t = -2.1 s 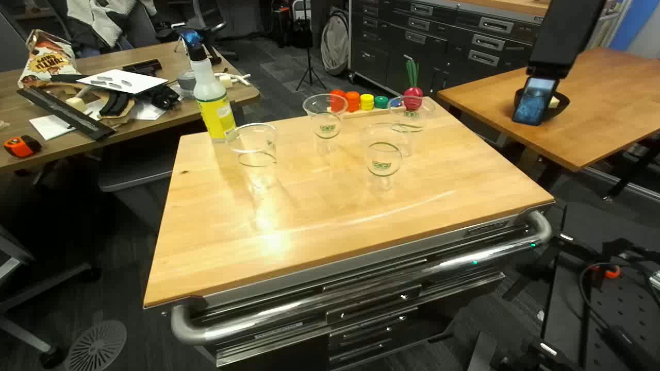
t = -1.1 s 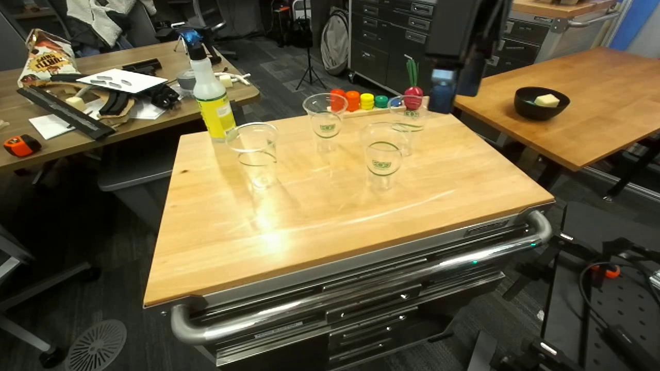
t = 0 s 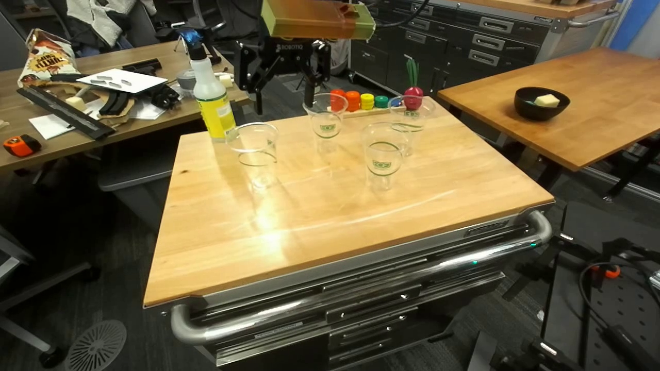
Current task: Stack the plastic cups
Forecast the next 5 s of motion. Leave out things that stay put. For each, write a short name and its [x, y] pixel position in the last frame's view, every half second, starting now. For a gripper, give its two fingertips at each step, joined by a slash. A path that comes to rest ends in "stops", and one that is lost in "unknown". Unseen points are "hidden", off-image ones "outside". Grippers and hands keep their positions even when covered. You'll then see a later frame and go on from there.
clear plastic cup: [256, 156] [256, 156] [256, 157] [251, 155] [256, 116] [274, 48] [293, 40] [313, 62] [329, 82] [329, 108] [330, 120]
gripper: [306, 107]/[260, 114] [302, 124]/[257, 133] [294, 140]/[270, 147] [270, 145]/[268, 145] [258, 119]/[255, 119] [278, 16]/[275, 15] [336, 8]/[333, 8] [354, 57]/[351, 57] [347, 73]/[345, 73] [350, 84]/[342, 84] [361, 82]/[331, 82]

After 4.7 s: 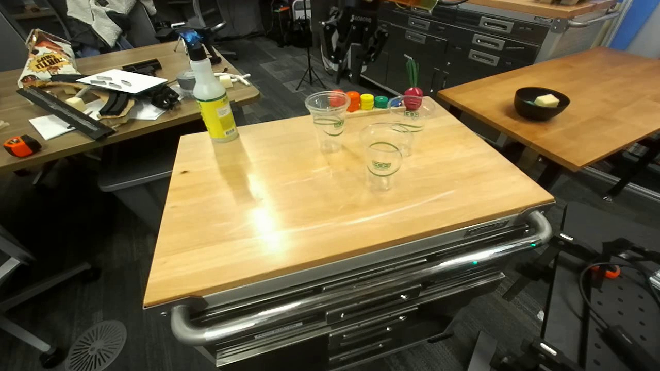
clear plastic cup: [329, 120] [330, 120] [330, 120] [330, 119] [324, 117] [327, 81] [330, 45] [367, 63] [396, 92] [398, 119] [392, 133]
clear plastic cup: [329, 124] [330, 123] [330, 123] [330, 123] [325, 121] [328, 86] [331, 51] [368, 70] [395, 98] [397, 124] [391, 138]
gripper: [353, 85]/[337, 84] [365, 82]/[330, 83] [366, 96]/[331, 99] [354, 105]/[333, 107] [340, 106]/[338, 107] [333, 87]/[330, 87] [346, 30]/[342, 29] [395, 49]/[392, 48] [419, 80]/[416, 79] [418, 109]/[415, 108] [408, 116]/[405, 116]

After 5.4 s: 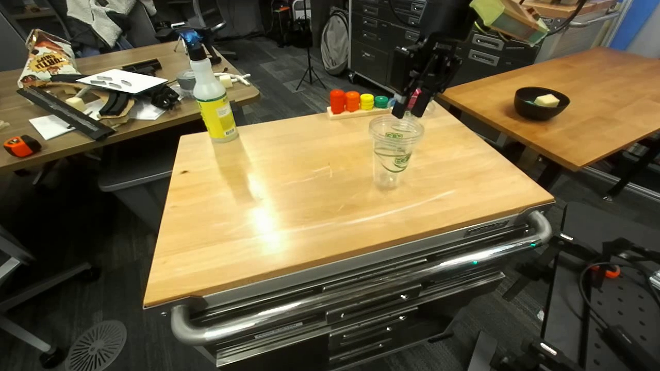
clear plastic cup: [393, 148] [394, 150] [392, 150] [387, 142] [376, 115] [365, 88] [372, 69] [395, 56] [414, 55] [418, 79] [416, 96]
clear plastic cup: [392, 151] [393, 154] [392, 154] [387, 145] [376, 118] [365, 92] [372, 73] [394, 61] [412, 59] [417, 83] [415, 100]
clear plastic cup: [392, 156] [392, 157] [391, 157] [386, 148] [376, 121] [365, 95] [372, 76] [394, 64] [412, 63] [417, 87] [415, 103]
gripper: [415, 117]/[397, 118] [429, 116]/[399, 121] [428, 132]/[401, 140] [410, 137]/[400, 140] [403, 130]/[400, 131] [388, 93]/[385, 93] [390, 39]/[387, 38] [418, 21]/[415, 20] [437, 39]/[433, 38] [442, 65]/[438, 65] [436, 78]/[433, 78]

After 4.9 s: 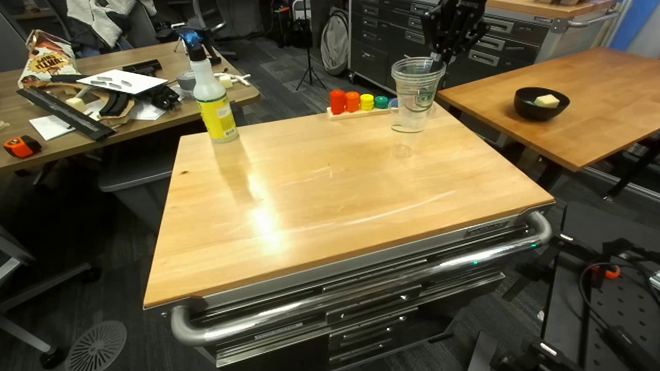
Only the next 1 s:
clear plastic cup: [416, 91] [416, 112] [417, 118]
clear plastic cup: [415, 95] [415, 114] [417, 121]
clear plastic cup: [415, 98] [415, 116] [416, 123]
gripper: [438, 77]/[435, 76] [442, 79]/[425, 77] [455, 73]/[419, 69]

